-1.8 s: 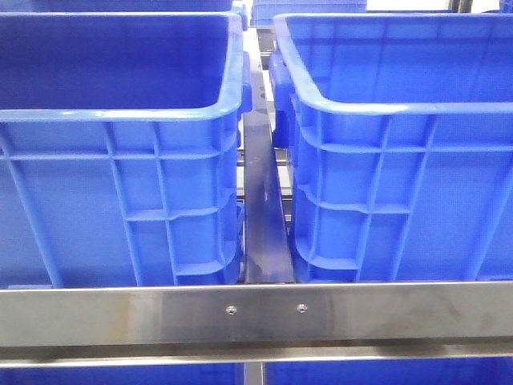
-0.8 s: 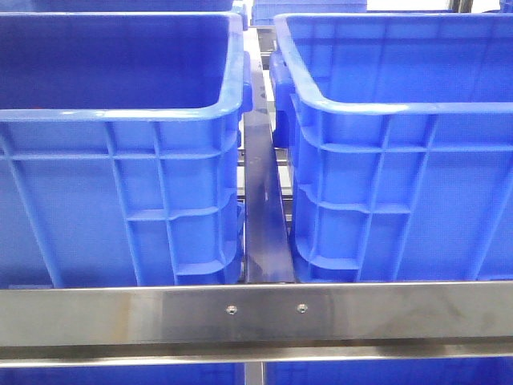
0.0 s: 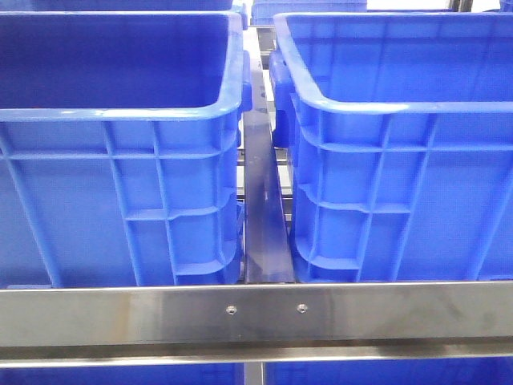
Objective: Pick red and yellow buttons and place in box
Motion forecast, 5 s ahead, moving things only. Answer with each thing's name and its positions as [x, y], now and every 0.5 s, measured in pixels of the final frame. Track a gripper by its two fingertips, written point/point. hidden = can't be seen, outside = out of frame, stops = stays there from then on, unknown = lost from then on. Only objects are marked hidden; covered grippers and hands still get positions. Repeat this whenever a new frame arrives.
red mushroom push button: [24, 132] [24, 132] hidden hidden [18, 98] [72, 25] [216, 0] [252, 0] [257, 0] stops
left gripper: outside [0, 98]/[10, 98] [0, 143]/[37, 141] [0, 125]/[31, 121] [0, 108]/[25, 102] [55, 32]/[81, 24] outside outside outside outside outside

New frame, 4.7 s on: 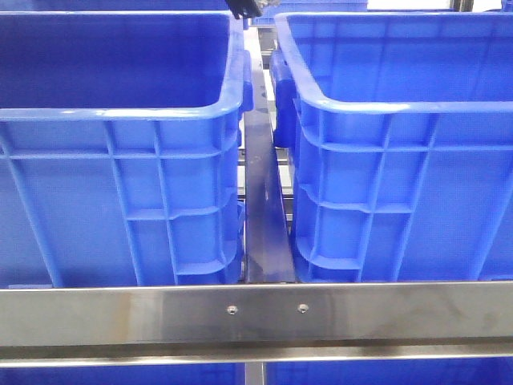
red mushroom push button: [257, 0] [257, 0] [257, 0] [257, 0] [258, 0] [260, 0] [306, 8] [381, 20] [437, 40] [415, 89] [406, 110]
right gripper: outside outside outside outside outside outside outside outside [431, 10]/[462, 19] [403, 62]/[433, 68] [389, 85]/[421, 91]

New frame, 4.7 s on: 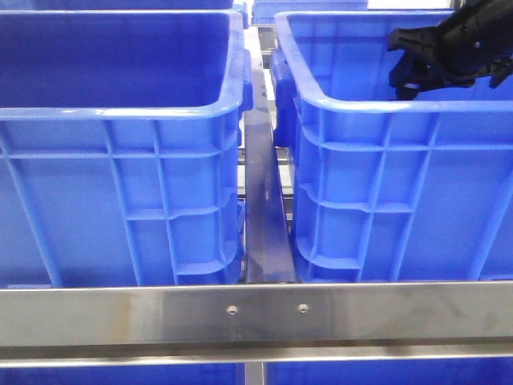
left gripper: outside outside outside outside outside outside [123, 19]/[181, 14] [43, 71]/[105, 68] [59, 132]/[116, 130] [63, 147]/[108, 145] [81, 106]/[107, 100]
right gripper: [392, 83]/[422, 88] [387, 87]/[420, 93] [382, 91]/[418, 99] [389, 53]/[425, 59] outside outside outside outside outside outside outside

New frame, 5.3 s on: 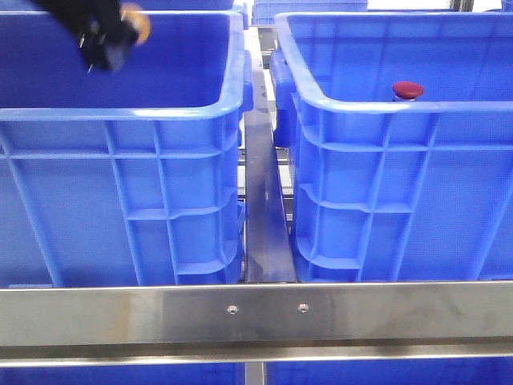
yellow mushroom push button: [115, 38] [222, 11] [266, 0] [268, 0] [268, 0] hidden hidden hidden hidden [490, 92] [489, 105]
left gripper: [98, 45]/[123, 34] [207, 16]/[224, 10] [252, 4]/[266, 0] [252, 4]/[267, 0] [252, 4]/[267, 0] outside outside outside outside outside outside
right gripper: outside outside outside outside [309, 0]/[306, 2] outside outside outside outside [474, 72]/[507, 75] [468, 86]/[505, 90]

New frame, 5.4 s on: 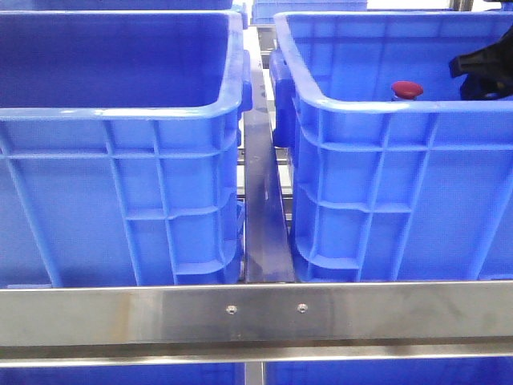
right gripper: [463, 98]/[503, 103] [462, 87]/[500, 83] [494, 28]/[511, 30] outside outside outside outside outside outside outside outside

